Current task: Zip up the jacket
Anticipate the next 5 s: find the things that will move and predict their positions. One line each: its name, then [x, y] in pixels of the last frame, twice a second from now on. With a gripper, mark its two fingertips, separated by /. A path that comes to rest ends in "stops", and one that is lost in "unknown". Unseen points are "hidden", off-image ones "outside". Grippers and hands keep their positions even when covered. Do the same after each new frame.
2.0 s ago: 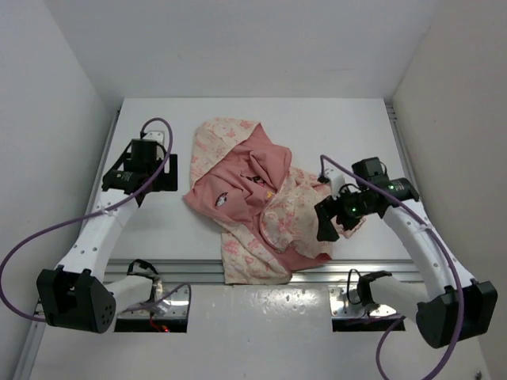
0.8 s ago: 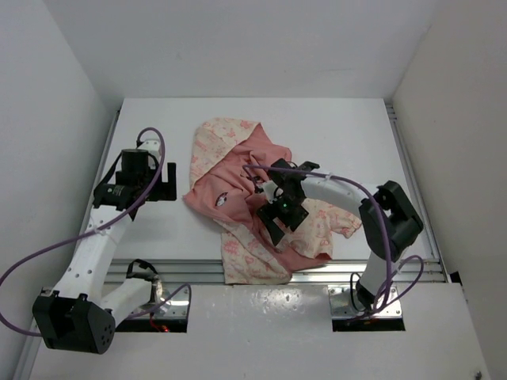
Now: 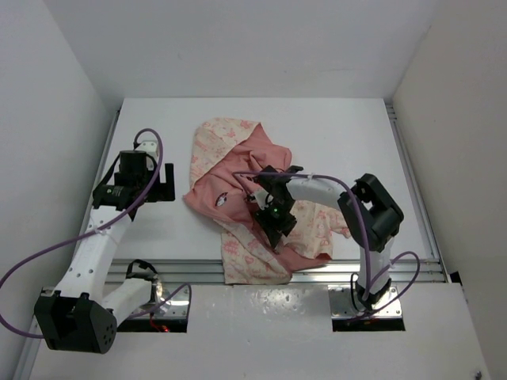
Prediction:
robot's left gripper: [141, 191]/[170, 191] [148, 187]/[177, 189] [192, 183]/[208, 187] [226, 186]/[233, 191] [245, 189]/[246, 193] [253, 196]/[254, 201] [250, 194]/[252, 202] [249, 182]/[252, 192] [254, 187]/[256, 192] [260, 198]/[260, 200] [262, 198]/[262, 199]
robot's right gripper: [273, 247]/[281, 241] [274, 235]/[275, 235] [263, 193]/[263, 193] [262, 191]/[262, 191] [260, 197]/[260, 197] [260, 198]/[260, 198] [258, 196]/[258, 196] [260, 201]/[260, 201] stops

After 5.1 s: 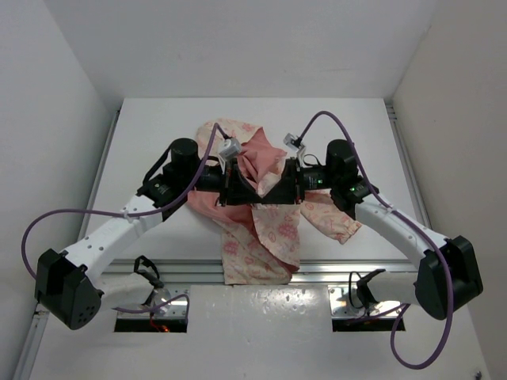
robot's left gripper: [262, 198]/[262, 199] [267, 194]/[267, 194] [275, 191]/[275, 191] [276, 188]/[276, 188] [276, 186]/[276, 186] [277, 184]/[277, 184] [271, 180]/[272, 182] [271, 181]/[272, 183] [280, 187]/[280, 189] [263, 209]/[265, 224] [244, 242]/[252, 249]
robot's right gripper: [261, 200]/[261, 200] [280, 201]/[283, 190] [276, 197]/[277, 191] [274, 202]/[277, 200] [271, 193]/[271, 192] [270, 193]/[270, 192] [276, 189]/[276, 189] [277, 188]/[277, 188] [279, 191]/[279, 191] [296, 176]/[296, 175] [316, 197]/[316, 197]

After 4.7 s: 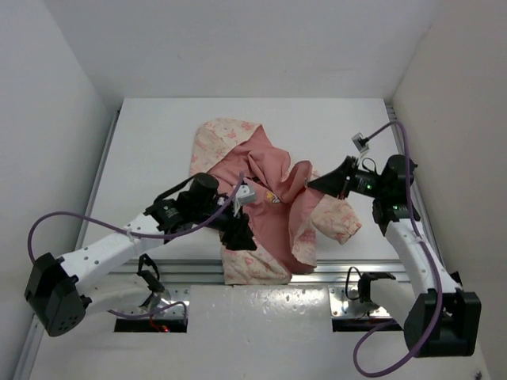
pink floral hooded jacket: [258, 201] [259, 202] [259, 202] [259, 199] [260, 182] [256, 169] [250, 166] [252, 176] [252, 182] stops
robot's left gripper: [254, 235]/[257, 247] [232, 243]/[243, 249] [239, 241]/[253, 247] [234, 253]/[243, 256] [233, 230]/[233, 230] [205, 178]/[205, 178] [171, 168]/[171, 168] [146, 179]/[157, 178] [165, 197]/[179, 209] [191, 204]/[208, 221] [177, 213]/[193, 222]
robot's right gripper: [308, 182]/[308, 182] [318, 205]/[318, 205] [317, 211]/[317, 211] [311, 216]/[312, 216] [305, 220]/[305, 220] [309, 204]/[309, 204] [338, 196]/[338, 196] [355, 198]/[356, 198] [345, 199]/[345, 199] [325, 200]/[325, 200] [324, 199]/[324, 199]

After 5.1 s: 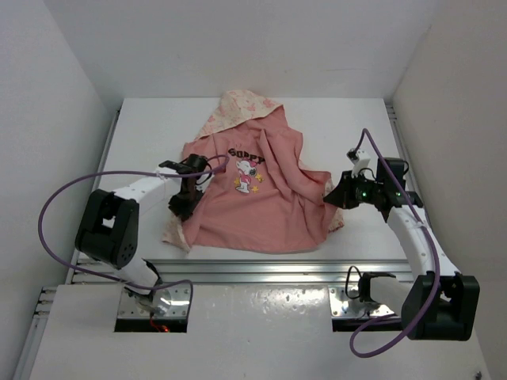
pink floral hooded jacket: [250, 183] [243, 180] [248, 177] [246, 180] [246, 181] [246, 181] [246, 181] [246, 179] [246, 172] stops
robot's left gripper: [179, 216]/[184, 219] [136, 155]/[136, 155] [163, 169]/[163, 169] [149, 180]/[173, 193] [157, 205]/[176, 218] [170, 227]/[185, 240] [170, 232]/[184, 244] [170, 240]/[178, 247] [157, 215]/[157, 215] [138, 206]/[138, 206] [134, 199]/[134, 199]
robot's right gripper: [324, 199]/[325, 199] [336, 198]/[336, 198] [351, 200]/[351, 200] [336, 202]/[337, 202] [325, 201]/[325, 201] [325, 202]/[325, 202] [326, 198]/[326, 198] [327, 193]/[327, 193] [326, 193]/[327, 193] [335, 193]/[335, 193] [348, 196]/[348, 196]

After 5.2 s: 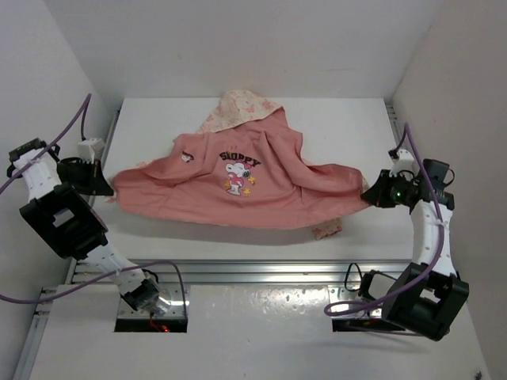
pink floral hooded jacket: [243, 174] [246, 181] [251, 178] [253, 175] [254, 171] stops
robot's left gripper: [114, 193]/[114, 193] [154, 174]/[154, 174] [209, 156]/[209, 156] [231, 139]/[231, 139] [239, 137]/[239, 137] [241, 135]/[241, 135] [248, 136]/[248, 136] stops
robot's right gripper: [362, 196]/[363, 196] [310, 193]/[310, 193] [277, 180]/[277, 180] [266, 157]/[266, 157] [262, 142]/[262, 142] [259, 145]/[259, 144] stops

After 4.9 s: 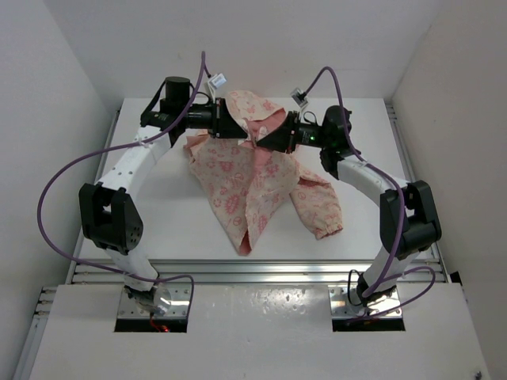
robot's left gripper: [247, 134]/[247, 134] [247, 134]/[247, 134] [247, 134]/[247, 134] [247, 134]/[247, 134] [247, 134]/[247, 134] [247, 135]/[247, 135] [247, 135]/[247, 135] [248, 140]/[248, 140] [252, 145]/[252, 146] [246, 140]/[251, 145] [244, 133]/[246, 135]

